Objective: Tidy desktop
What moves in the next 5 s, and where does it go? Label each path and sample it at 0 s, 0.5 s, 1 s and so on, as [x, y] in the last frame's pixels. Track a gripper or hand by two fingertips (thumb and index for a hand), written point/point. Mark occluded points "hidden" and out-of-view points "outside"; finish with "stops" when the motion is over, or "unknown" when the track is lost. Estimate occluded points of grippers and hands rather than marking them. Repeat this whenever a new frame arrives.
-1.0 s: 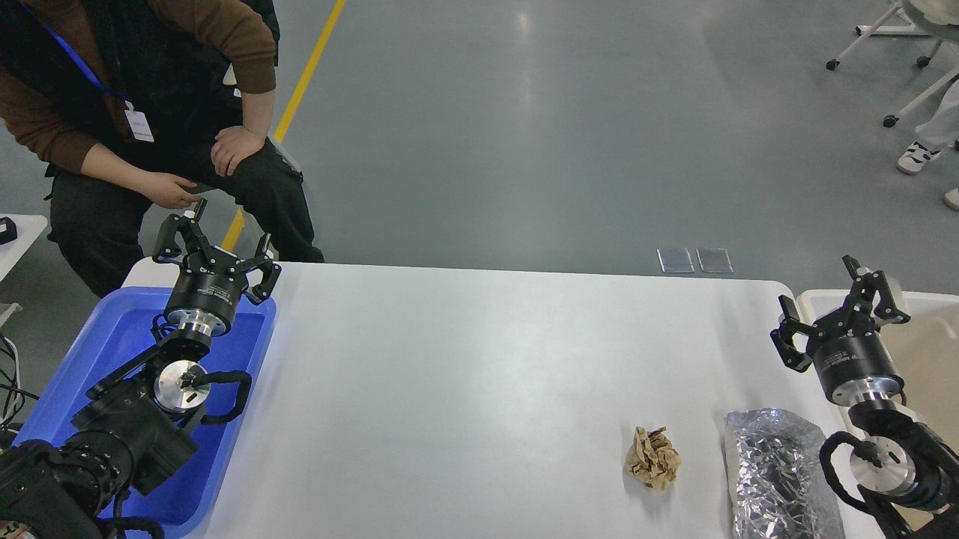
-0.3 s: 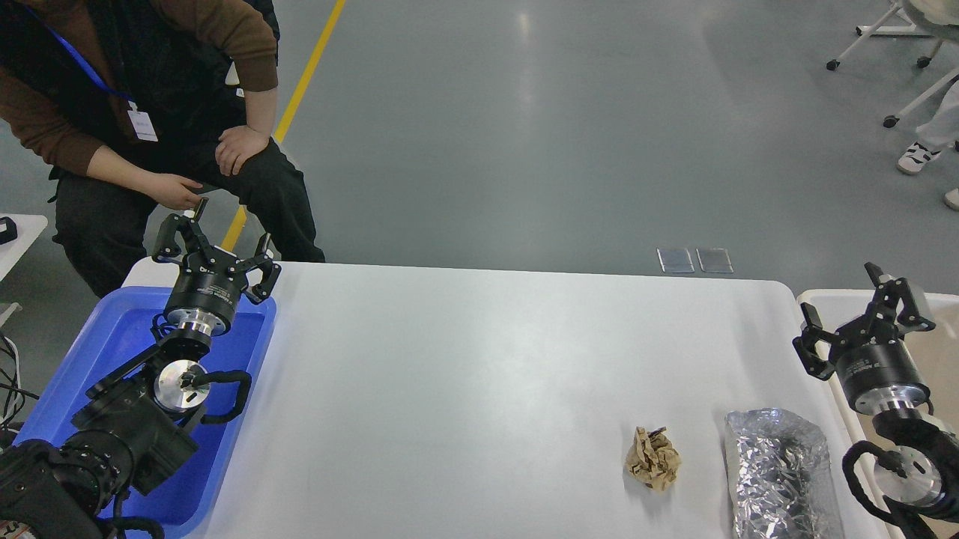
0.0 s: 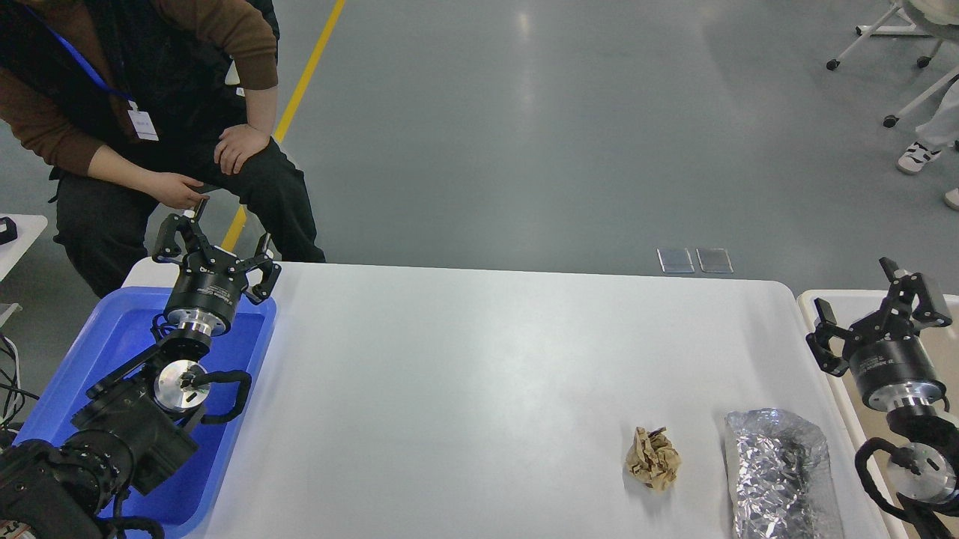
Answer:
crinkled silver foil bag: [781, 482] [781, 482] [781, 482] [781, 482] [781, 482] [781, 482] [781, 482] [781, 482] [786, 482] [789, 474] [816, 384]
hand on the left: [202, 183]/[204, 198] [182, 174]/[184, 187] [135, 160]/[131, 176] [55, 161]/[59, 179] outside outside outside outside outside [12, 189]/[22, 208] [16, 191]/[27, 209]
hand on the right: [220, 136]/[216, 162] [192, 136]/[190, 159] [130, 182]/[133, 201] [117, 193]/[122, 208] [104, 198]/[111, 215] [85, 218]/[93, 234] [69, 229]/[76, 243] stops
robot's right gripper: [891, 243]/[828, 281] [903, 240]/[840, 279] [922, 233]/[860, 275] [892, 243]/[859, 293] [860, 322]/[895, 358] [840, 409]/[890, 422] [798, 446]/[843, 452] [791, 468]/[829, 471] [801, 479]/[801, 479] [804, 474]/[804, 474] [825, 381]/[825, 381]

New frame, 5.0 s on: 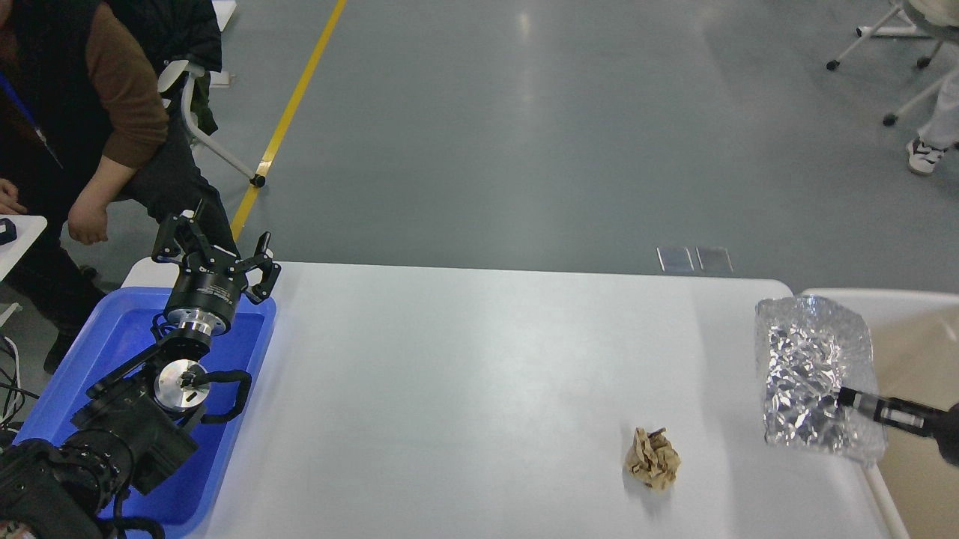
crinkled silver foil bag: [818, 376] [876, 254] [947, 193] hidden hidden [944, 392] [936, 414] hidden hidden hidden hidden
robot's right gripper: [826, 372]/[826, 372] [868, 273]/[868, 273] outside outside outside outside outside outside outside outside outside/[937, 74]

